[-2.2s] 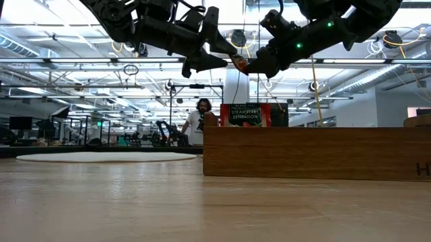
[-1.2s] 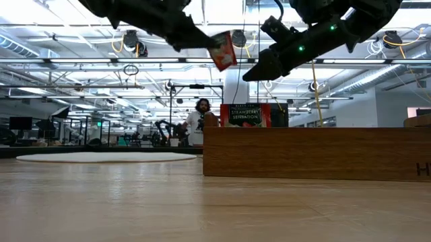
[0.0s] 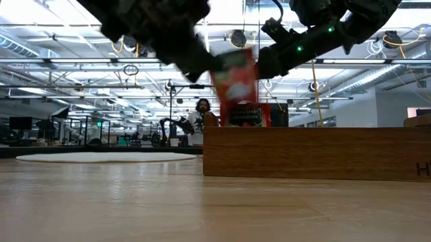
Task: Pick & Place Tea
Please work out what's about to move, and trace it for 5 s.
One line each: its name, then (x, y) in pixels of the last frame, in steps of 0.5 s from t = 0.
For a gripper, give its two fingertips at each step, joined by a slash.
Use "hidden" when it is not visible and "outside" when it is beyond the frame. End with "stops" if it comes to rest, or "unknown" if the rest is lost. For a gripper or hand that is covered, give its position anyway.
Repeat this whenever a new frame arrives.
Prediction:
red strawberry tea packet: (234, 79) (247, 108) (245, 116) (244, 138) (244, 143) (244, 143) (245, 143) (245, 144) (246, 144) (237, 140) (232, 137)
red strawberry tea packet: (245, 132) (245, 132) (245, 134) (244, 139) (244, 141) (244, 141) (245, 141) (245, 142) (245, 142) (237, 139) (231, 136)
wooden tea box: (329, 151) (328, 151) (328, 151) (328, 151) (328, 151) (328, 151) (328, 151) (328, 151) (327, 151) (317, 151) (307, 150)
robot's left gripper: (227, 66)/(227, 66) (236, 98)/(236, 98) (236, 103)/(235, 102) (239, 106)/(237, 103) (236, 69)/(234, 65) (230, 70)/(227, 65) (245, 94)/(245, 94) (251, 117)/(251, 116) (249, 142)/(249, 142) (250, 160)/(250, 160) (246, 159)/(246, 159)
robot's right gripper: (242, 77)/(245, 77) (242, 78)/(245, 78) (242, 79)/(246, 78) (243, 82)/(247, 81) (240, 82)/(242, 82) (238, 74)/(237, 75) (252, 62)/(253, 63) (264, 56)/(264, 57) stops

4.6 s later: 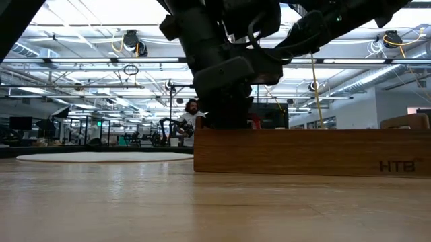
red strawberry tea packet: hidden hidden hidden hidden hidden hidden hidden hidden (226, 80) (223, 69) (225, 67)
robot's left gripper: (250, 160)/(250, 160) (246, 158)/(246, 158) (246, 142)/(247, 143) (236, 94)/(236, 94) (210, 49)/(211, 46) (200, 71)/(203, 66) (198, 76)/(201, 72) (197, 77)/(201, 72) (210, 78)/(216, 67) (217, 65)/(222, 53) (220, 59)/(221, 58)
robot's right gripper: (265, 57)/(265, 57) (265, 57)/(265, 58) (268, 61)/(267, 62) (273, 67)/(272, 67) (279, 109)/(274, 106) (267, 155)/(258, 147) (265, 164)/(260, 159) (259, 147)/(259, 147) (233, 83)/(233, 83) (230, 73)/(230, 73) (229, 73)/(229, 73)

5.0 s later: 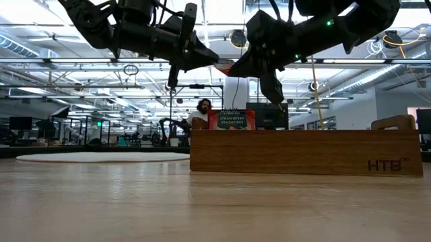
red strawberry tea packet: (225, 67) (219, 52) (219, 58) (240, 97) (237, 105) (234, 113) (236, 121) (238, 128) (236, 134) (232, 143) (232, 143)
robot's left gripper: (220, 59)/(221, 58) (213, 38)/(213, 38) (215, 41)/(215, 41) (234, 77)/(234, 77) (230, 91)/(230, 91) (229, 93)/(229, 93) (235, 101)/(235, 101) (238, 107)/(238, 107) (236, 104)/(237, 105) (226, 72)/(228, 72) (200, 11)/(203, 8)
robot's right gripper: (229, 73)/(229, 73) (236, 80)/(238, 77) (242, 75)/(245, 71) (243, 78)/(245, 74) (244, 79)/(245, 76) (244, 79)/(245, 76) (244, 79)/(245, 76) (244, 79)/(245, 76) (244, 79)/(245, 76) (244, 81)/(246, 77) (234, 79)/(234, 79)

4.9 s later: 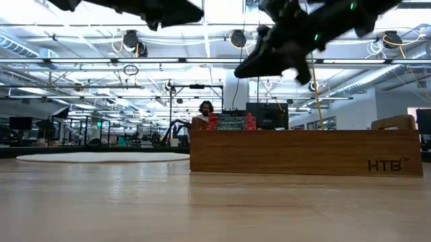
red strawberry tea packet: (232, 139) (232, 139) (228, 137) (240, 137) (239, 137) (234, 137) (242, 137) (244, 136) (245, 136) (243, 136) (240, 136)
red strawberry tea packet: (232, 143) (232, 143) (229, 139) (241, 140) (240, 139) (235, 140) (242, 139) (245, 138) (246, 137) (244, 138) (241, 138)
red strawberry tea packet: (230, 138) (230, 138) (228, 136) (240, 136) (238, 136) (234, 136) (241, 136) (244, 135) (244, 135) (242, 135) (239, 135)
wooden tea box: (306, 150) (306, 150) (304, 150) (317, 150) (307, 150) (309, 150) (314, 150) (318, 149) (320, 149) stops
robot's right gripper: (234, 75)/(233, 75) (231, 129)/(231, 129) (230, 142)/(230, 142) (235, 156)/(235, 156) (231, 137)/(231, 137) (234, 148)/(234, 148) (243, 166)/(243, 166) (241, 158)/(241, 158) (238, 146)/(238, 146) (231, 151)/(231, 151) (226, 144)/(226, 144)

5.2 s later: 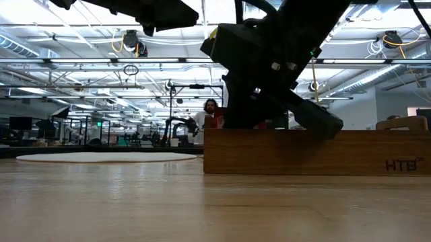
red strawberry tea packet: hidden hidden hidden hidden hidden hidden hidden hidden (238, 83) (237, 79) (235, 74)
robot's left gripper: (199, 22)/(201, 17) (199, 22)/(201, 17) (199, 22)/(201, 17) (199, 22)/(201, 17) (199, 22)/(201, 17) (199, 22)/(201, 17) (199, 22)/(201, 17) (199, 22)/(201, 17) (200, 11)/(202, 5) (212, 53)/(216, 46) (222, 63)/(226, 54)
robot's right gripper: (226, 140)/(226, 140) (230, 68)/(230, 68) (288, 61)/(288, 61) (284, 125)/(285, 122) (282, 155)/(277, 145) (281, 166)/(274, 158) (280, 165)/(279, 165) (258, 121)/(258, 121) (246, 90)/(246, 90) (240, 80)/(240, 80) (239, 79)/(239, 79)

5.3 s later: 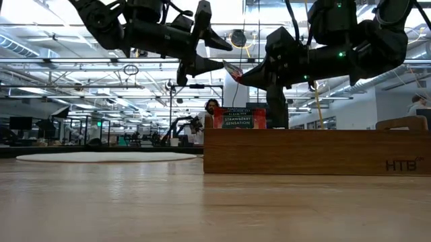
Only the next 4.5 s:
red strawberry tea packet: (234, 71) (233, 70) (233, 69) (232, 46) (239, 53) (246, 82) (244, 105) (239, 119) (237, 130) (238, 137)
robot's left gripper: (225, 64)/(233, 48) (226, 65)/(231, 55) (228, 61)/(228, 60) (221, 25)/(221, 25) (227, 18)/(227, 18) (239, 57)/(239, 57) (234, 80)/(234, 80) (232, 90)/(232, 90) (230, 99)/(232, 98) (230, 53)/(232, 51)
robot's right gripper: (239, 80)/(239, 80) (238, 79)/(238, 79) (238, 79)/(238, 78) (246, 85)/(248, 82) (266, 81)/(269, 79) (263, 82)/(266, 80) stops

